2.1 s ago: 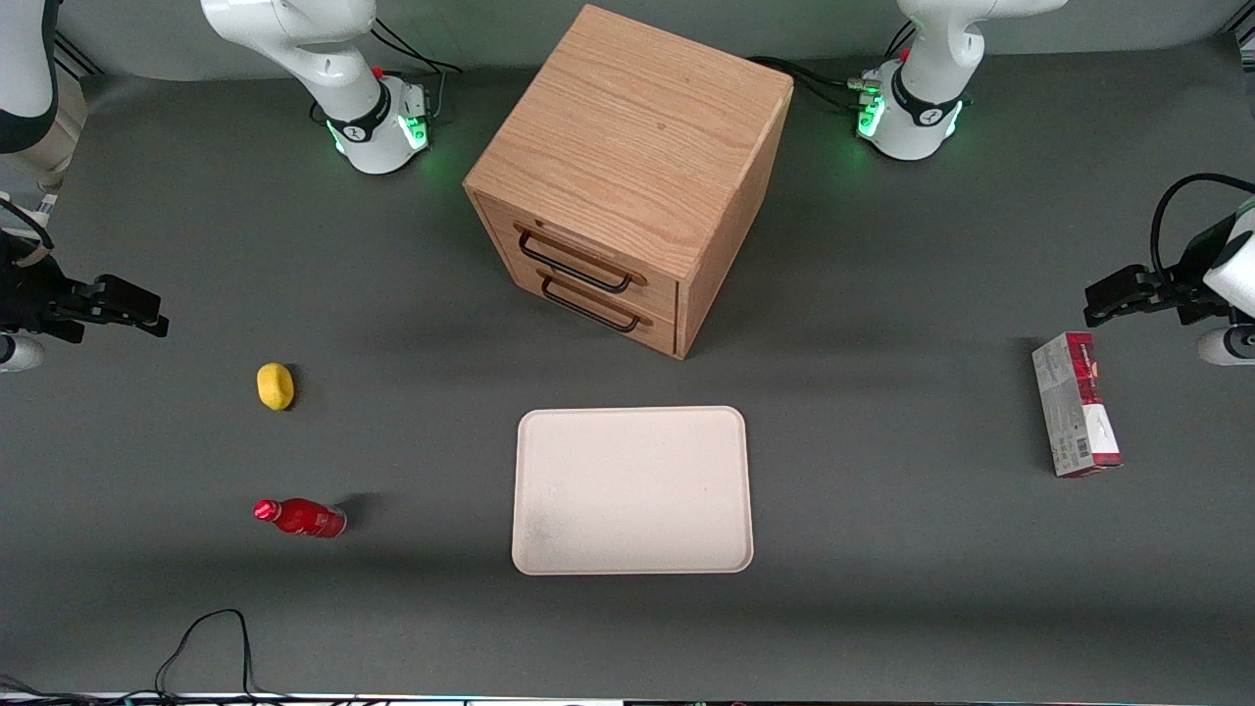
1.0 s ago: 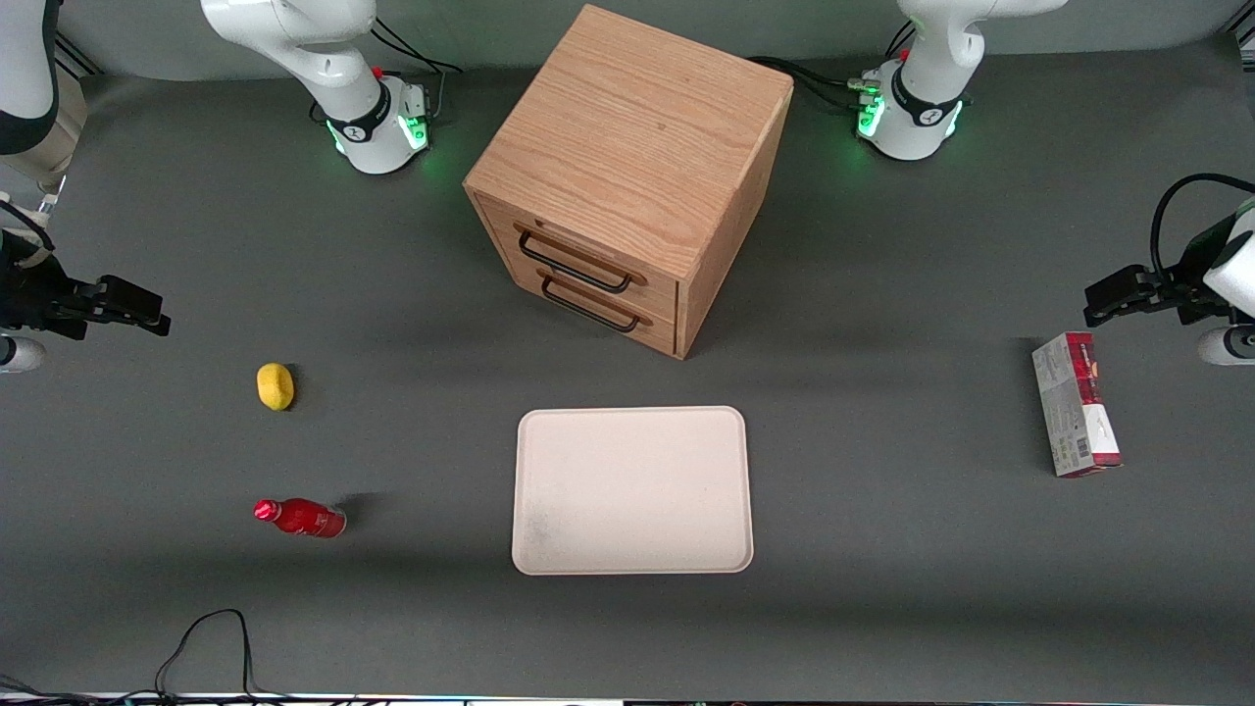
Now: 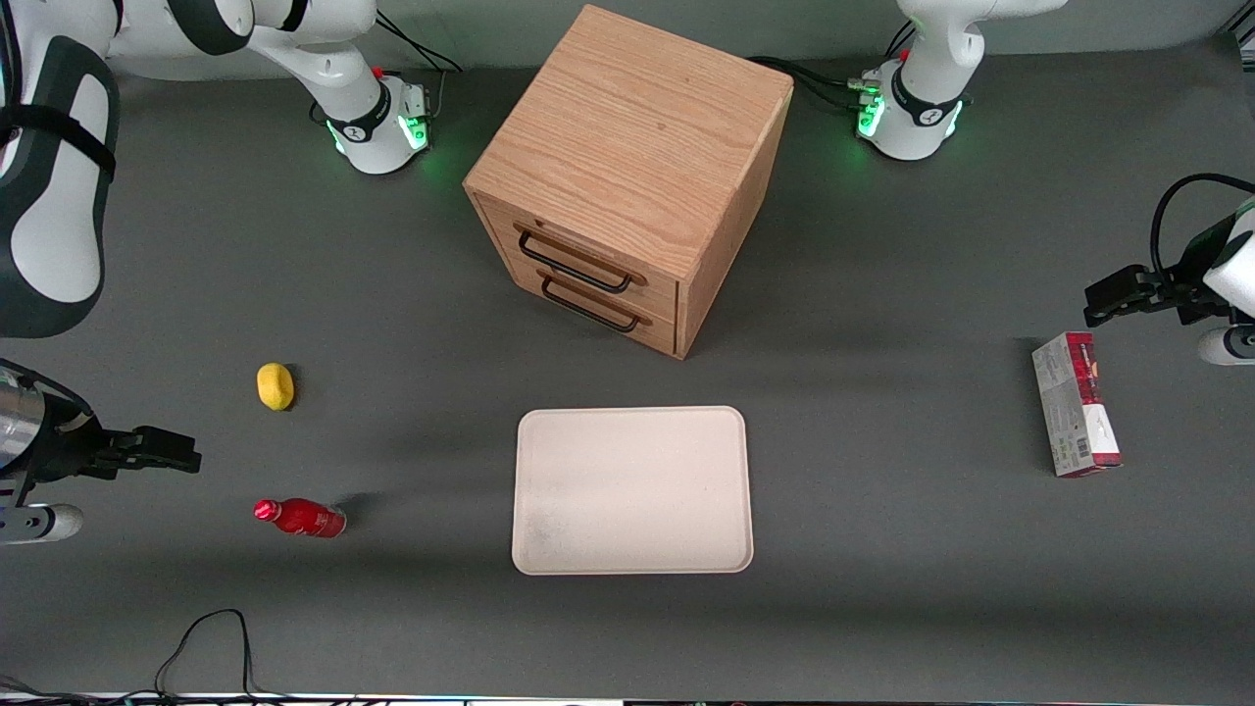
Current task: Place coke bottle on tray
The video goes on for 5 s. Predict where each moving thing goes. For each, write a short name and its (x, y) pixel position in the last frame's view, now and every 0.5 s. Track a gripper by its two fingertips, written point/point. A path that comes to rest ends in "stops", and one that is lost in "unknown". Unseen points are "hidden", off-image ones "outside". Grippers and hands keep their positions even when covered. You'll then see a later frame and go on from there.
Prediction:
red coke bottle: (302, 518) (302, 518) (302, 518) (302, 518) (302, 518) (302, 518) (295, 512) (283, 504) (271, 496) (232, 459) (233, 422)
gripper: (120, 471)/(196, 465) (163, 510)/(233, 504) (232, 521)/(292, 517) (243, 523)/(301, 517) (239, 525)/(299, 518) (239, 525)/(298, 518) (243, 520)/(302, 513) (268, 517)/(290, 515) (255, 515)/(276, 512) (163, 451)/(189, 448) (166, 416)/(194, 409)

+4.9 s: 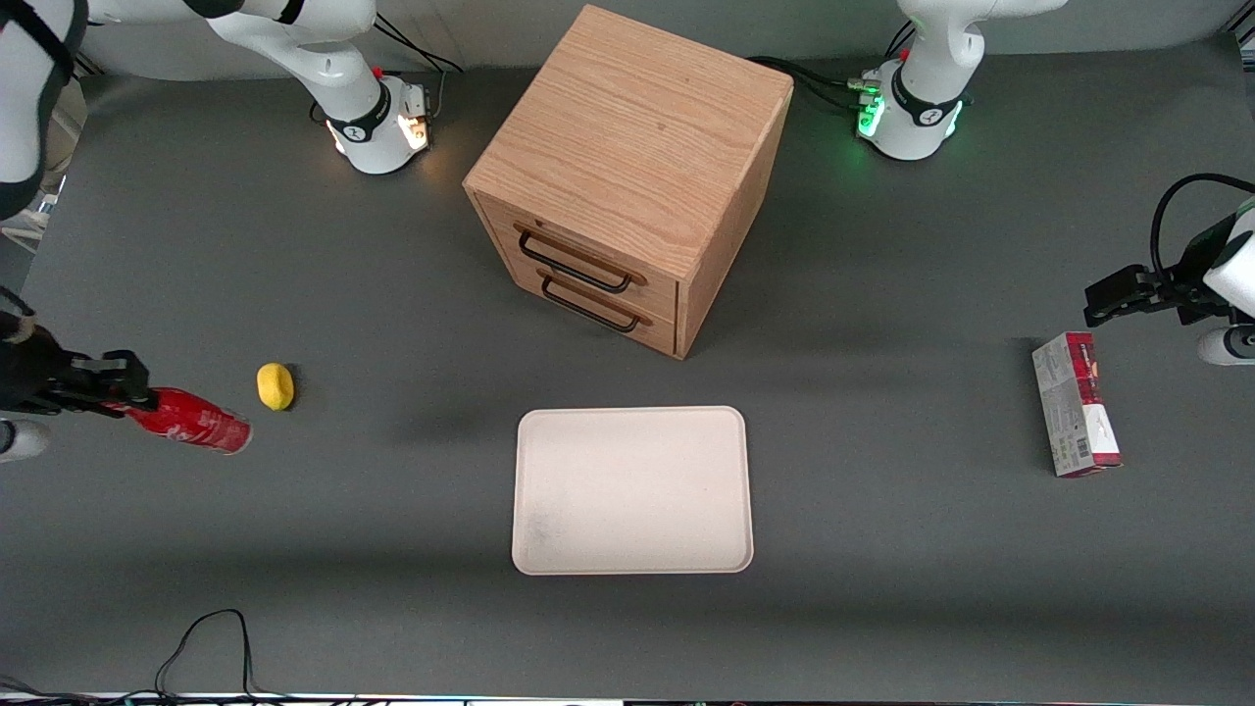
red coke bottle: (188, 418) (376, 436) (478, 411) (521, 470) (541, 498) stops
gripper: (130, 410)/(159, 404) (346, 428)/(372, 418) (455, 390)/(481, 379) (489, 454)/(511, 444) (524, 491)/(544, 482) (526, 497)/(547, 487) (496, 503)/(555, 476) (399, 425)/(473, 399) (269, 381)/(353, 364) (137, 383)/(218, 376) (89, 347)/(167, 347)

